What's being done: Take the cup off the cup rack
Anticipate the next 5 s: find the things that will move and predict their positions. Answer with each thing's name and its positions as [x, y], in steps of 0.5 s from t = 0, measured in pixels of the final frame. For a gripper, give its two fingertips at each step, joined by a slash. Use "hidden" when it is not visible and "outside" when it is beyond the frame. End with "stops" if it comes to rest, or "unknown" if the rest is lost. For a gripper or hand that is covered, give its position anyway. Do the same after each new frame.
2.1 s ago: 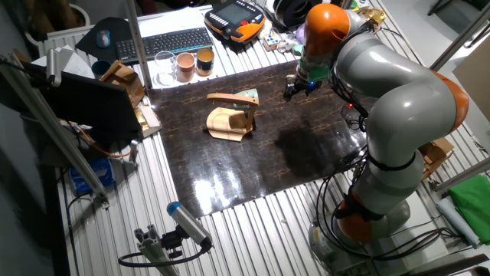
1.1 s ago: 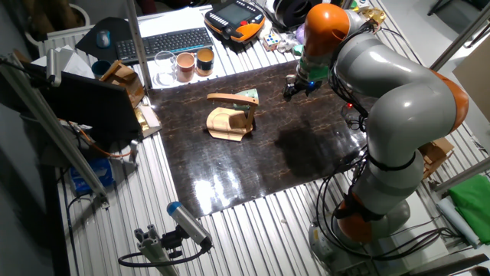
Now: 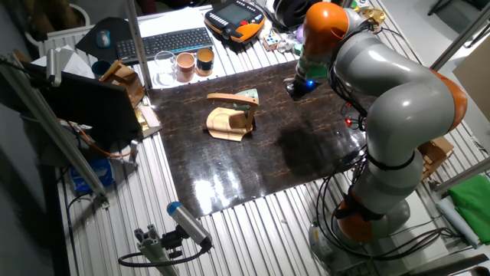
robot gripper: [294, 100]/[298, 91] [295, 100]/[296, 91] [292, 98]/[291, 89] [289, 97]/[285, 87] [285, 94]/[281, 84] [283, 95]/[278, 84] [279, 95]/[275, 83] [276, 95]/[273, 83] stops

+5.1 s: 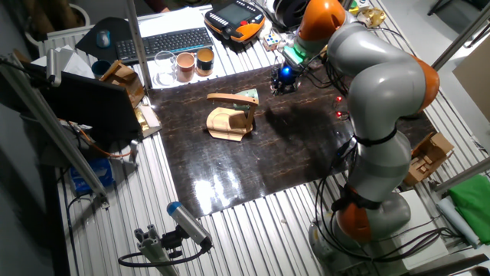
robot gripper: [273, 96]/[270, 83] [272, 96]/[269, 83] [271, 95]/[268, 82] [268, 95]/[265, 82] [265, 94]/[262, 81] [262, 94]/[260, 81] [261, 94]/[258, 83] [259, 94]/[256, 86] [258, 95]/[255, 87] stops

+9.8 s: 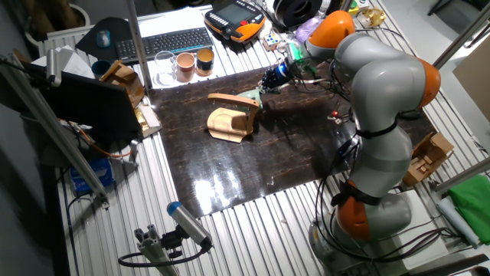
green mug: [250, 100] [250, 100] [249, 100] [250, 98] [254, 95] [261, 95] [269, 94] [273, 94] [278, 95] [280, 96] [281, 97]
robot gripper: [258, 91]/[257, 89] [258, 91]/[257, 89] [257, 91]/[257, 88] [257, 88]/[257, 86] [261, 86]/[261, 84] [268, 85]/[267, 83] [274, 84]/[273, 81] [278, 85]/[276, 83] [281, 88]/[280, 86] [283, 90]/[282, 88] [285, 93]/[283, 91]

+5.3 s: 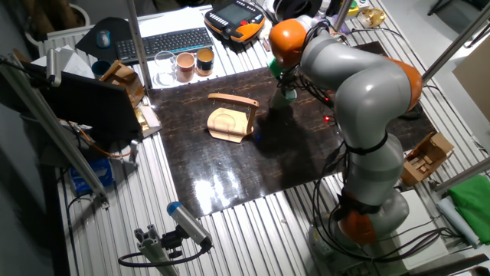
robot gripper: [286, 94]/[283, 92] [285, 96]/[282, 93] [284, 97]/[282, 94] [283, 97]/[281, 94] [283, 97]/[280, 95] [283, 99]/[277, 95] [286, 94]/[276, 89] [286, 89]/[276, 83] [285, 87]/[274, 80] stops

